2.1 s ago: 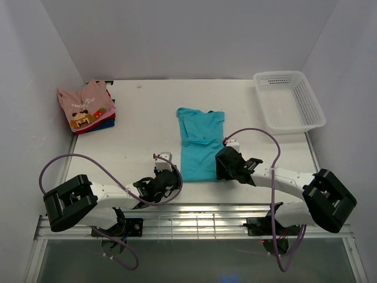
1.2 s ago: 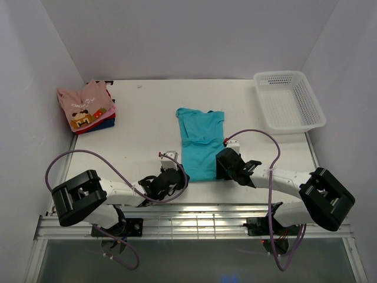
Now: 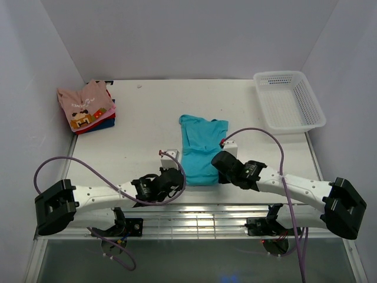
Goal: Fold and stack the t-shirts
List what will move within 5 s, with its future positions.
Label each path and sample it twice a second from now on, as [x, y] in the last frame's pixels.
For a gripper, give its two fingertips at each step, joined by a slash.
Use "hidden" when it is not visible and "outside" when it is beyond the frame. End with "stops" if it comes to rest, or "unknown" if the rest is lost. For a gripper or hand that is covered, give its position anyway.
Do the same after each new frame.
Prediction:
teal t-shirt: [202, 151] [204, 138] [204, 133] [206, 131] [205, 129] [204, 129] [204, 130] [202, 131] [201, 136] stops
robot's left gripper: [184, 177]/[184, 177] [183, 145]/[183, 145] [187, 124]/[187, 124] [185, 119]/[185, 119] [177, 105]/[186, 105] [211, 121]/[211, 121] [207, 128]/[207, 128] [202, 138]/[202, 138] [200, 142]/[200, 142] [180, 121]/[196, 122] [172, 137]/[185, 135]
robot's right gripper: [220, 175]/[221, 175] [217, 144]/[218, 144] [221, 126]/[222, 126] [218, 119]/[218, 119] [223, 109]/[237, 107] [217, 117]/[217, 117] [210, 123]/[210, 123] [209, 114]/[209, 114] [218, 109]/[218, 109] [208, 132]/[208, 132] [209, 142]/[209, 142]

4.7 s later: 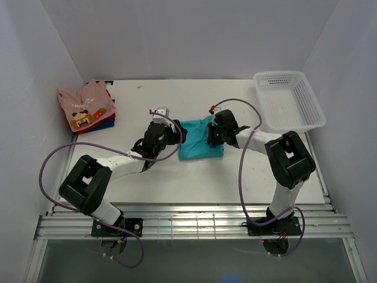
teal t-shirt: [200, 139] [200, 139] [201, 139] [201, 137] [202, 137] [194, 134] [163, 117] [133, 102] [113, 84] [99, 76] [92, 81]
robot's left gripper: [172, 130]/[186, 131] [173, 145]/[186, 143] [181, 142]/[192, 139] [192, 139]/[204, 136] [197, 138]/[198, 138] [184, 132]/[186, 132] [151, 121]/[152, 121] [122, 83]/[124, 83] [98, 77]/[100, 76] [93, 70]/[95, 69] [79, 76]/[80, 75]
robot's right gripper: [208, 141]/[208, 141] [209, 142]/[209, 142] [210, 141]/[210, 141] [208, 141]/[208, 141] [208, 141]/[208, 141] [211, 147]/[211, 147] [215, 149]/[215, 149] [214, 151]/[214, 151] [212, 152]/[212, 152] [209, 154]/[209, 154] [208, 155]/[208, 155]

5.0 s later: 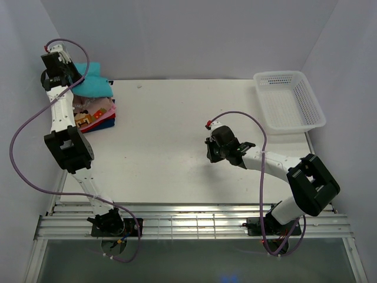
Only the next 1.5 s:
teal t-shirt: [91, 82] [92, 91] [92, 97] [92, 97]
robot's left gripper: [80, 78]/[81, 78] [78, 94]/[79, 94] [65, 104]/[81, 95] [64, 70]/[87, 60]
robot's right gripper: [207, 156]/[207, 156] [205, 156]/[205, 156] [206, 157]/[209, 156] [209, 143]/[212, 142]

